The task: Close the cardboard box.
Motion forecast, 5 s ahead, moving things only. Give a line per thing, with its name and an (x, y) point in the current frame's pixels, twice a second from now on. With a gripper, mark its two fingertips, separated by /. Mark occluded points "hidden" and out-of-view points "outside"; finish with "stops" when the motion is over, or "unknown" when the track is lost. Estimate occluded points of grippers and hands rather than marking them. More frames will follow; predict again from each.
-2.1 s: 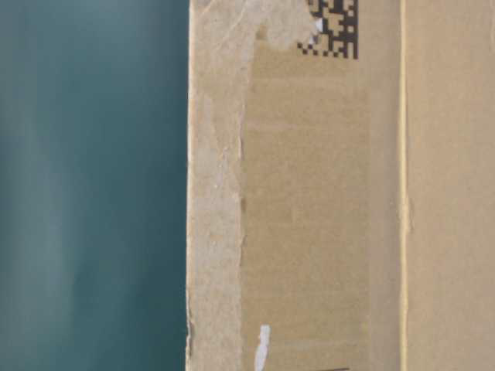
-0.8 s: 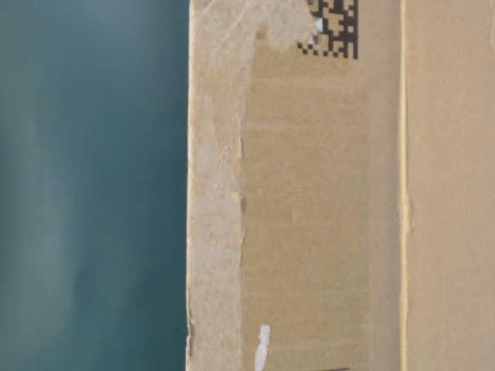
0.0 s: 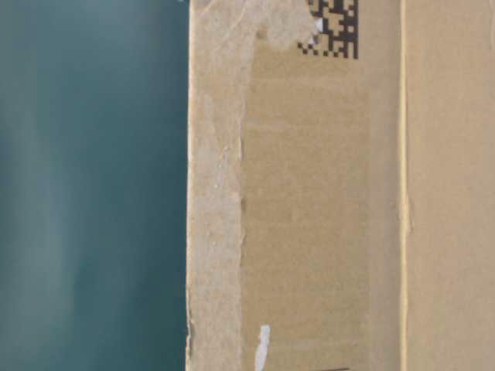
cardboard box: (342, 185) (342, 185) (342, 185) (342, 185) (342, 185) (342, 185) (342, 185) (342, 185) (351, 186) (371, 186) (378, 189)
left gripper: outside (251, 313)/(251, 313) (311, 288)/(311, 288) (299, 219)/(299, 219) (291, 170)/(291, 170) (303, 165)/(304, 165) (303, 165)/(306, 167) (303, 165)/(309, 169) stops
right gripper: (236, 54)/(236, 54) (263, 104)/(263, 104) (315, 130)/(315, 130) (316, 130)/(316, 130) (316, 130)/(316, 130) (307, 122)/(307, 122) (262, 80)/(264, 79) (217, 39)/(221, 36) (220, 48)/(230, 43) (253, 72)/(266, 67) (295, 80)/(308, 75)

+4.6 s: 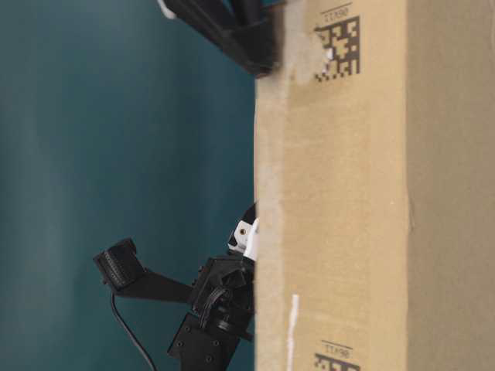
cardboard box: (375, 186) (379, 190) (380, 194) (374, 195) (374, 195) (374, 195) (367, 196) (369, 196) (389, 193) (403, 191) (403, 191)
left gripper: (303, 165)/(309, 169) (303, 165)/(310, 169) (287, 167)/(295, 172) (215, 188)/(224, 191) (199, 218)/(204, 222) (238, 240)/(241, 244) (233, 256)/(235, 261) (243, 277)/(245, 282) (285, 299)/(288, 304) (319, 312)/(323, 317) (327, 315)/(331, 321)
right gripper: (259, 77)/(273, 71) (304, 81)/(316, 75) (339, 85)/(351, 79) (336, 88)/(348, 82) (333, 90)/(346, 83) (333, 90)/(346, 83) (333, 90)/(345, 84) (332, 91)/(344, 85) (327, 94)/(340, 87) (320, 98)/(333, 91) (316, 99)/(329, 93)

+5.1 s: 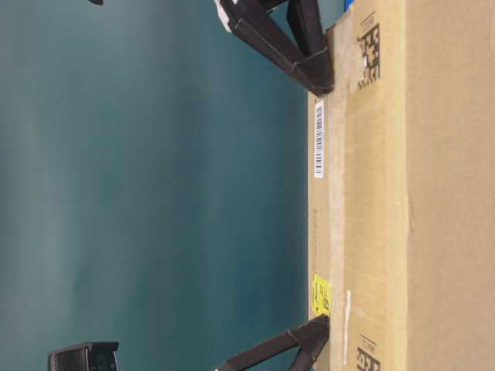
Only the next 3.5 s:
left gripper: (326, 315)/(331, 321) (323, 332)/(333, 340) (309, 338)/(324, 349) (295, 343)/(314, 353) (311, 340)/(328, 348) (331, 334)/(345, 340) stops

